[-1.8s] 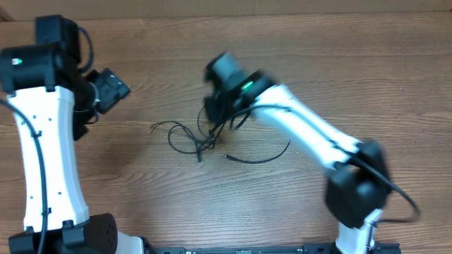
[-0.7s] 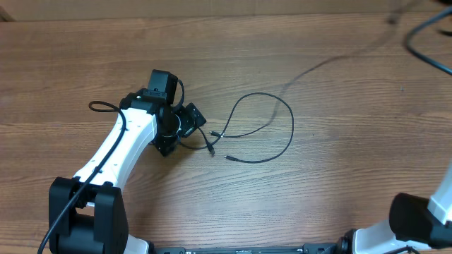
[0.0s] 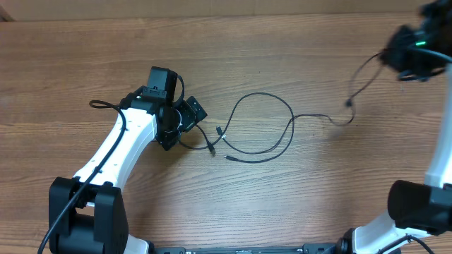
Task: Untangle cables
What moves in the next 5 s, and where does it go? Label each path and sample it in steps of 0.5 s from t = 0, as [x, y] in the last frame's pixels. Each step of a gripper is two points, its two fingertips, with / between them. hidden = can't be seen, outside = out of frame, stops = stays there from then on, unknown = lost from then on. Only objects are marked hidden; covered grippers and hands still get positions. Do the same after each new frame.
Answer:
black cable with dark plugs: [247, 134] [247, 134] [247, 134] [247, 134] [270, 133] [280, 137] stops
black cable with silver plug: [311, 118] [309, 135] [308, 134] [307, 133] [339, 129] [349, 128] [365, 132] [348, 122] [343, 119] [339, 117] [378, 100]
robot's right gripper: [374, 63]/[374, 63] [371, 90]/[394, 107] [301, 96]/[329, 114] [273, 135]/[273, 136] [318, 105]/[318, 105] [348, 109]/[348, 109] [397, 109]/[397, 109] [372, 123]/[393, 141] [344, 119]/[368, 141] [345, 122]/[346, 123] [424, 51]/[424, 52]

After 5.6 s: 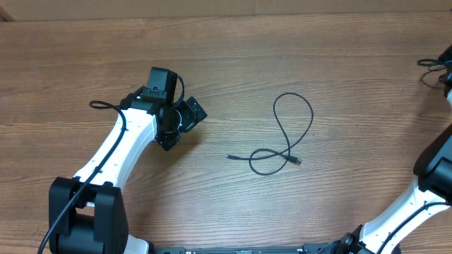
black cable with dark plugs: [280, 138] [280, 138] [280, 138] [280, 138] [280, 138] [292, 128] [318, 106] [341, 91] [361, 80] stops
robot's right gripper: outside [437, 52]/outside [387, 70]/[415, 88] [303, 111]/[329, 124] [270, 150]/[300, 147] [283, 145]/[284, 145] [315, 125]/[315, 125] [375, 80]/[375, 80] [369, 77]/[399, 83] [395, 49]/[432, 61] [396, 79]/[441, 96]

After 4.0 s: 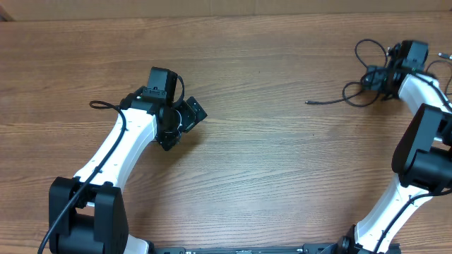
robot's right gripper: [369, 77]/[399, 83] [395, 49]/[432, 61] [396, 79]/[441, 96] [368, 182]/[415, 190] [369, 181]/[418, 187] [345, 144]/[387, 136] [324, 143]/[360, 134] [330, 141]/[362, 142] [331, 142]/[369, 140] [333, 142]/[372, 140] [334, 141]/[373, 140]

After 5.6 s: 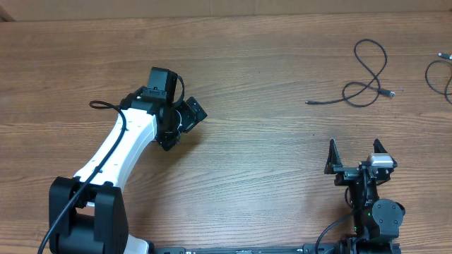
robot's left gripper: [178, 139]/[203, 117] [149, 127]/[178, 105] [118, 161]/[147, 141] [114, 166]/[143, 151] [106, 151]/[140, 142] [119, 150]/[156, 148] stops

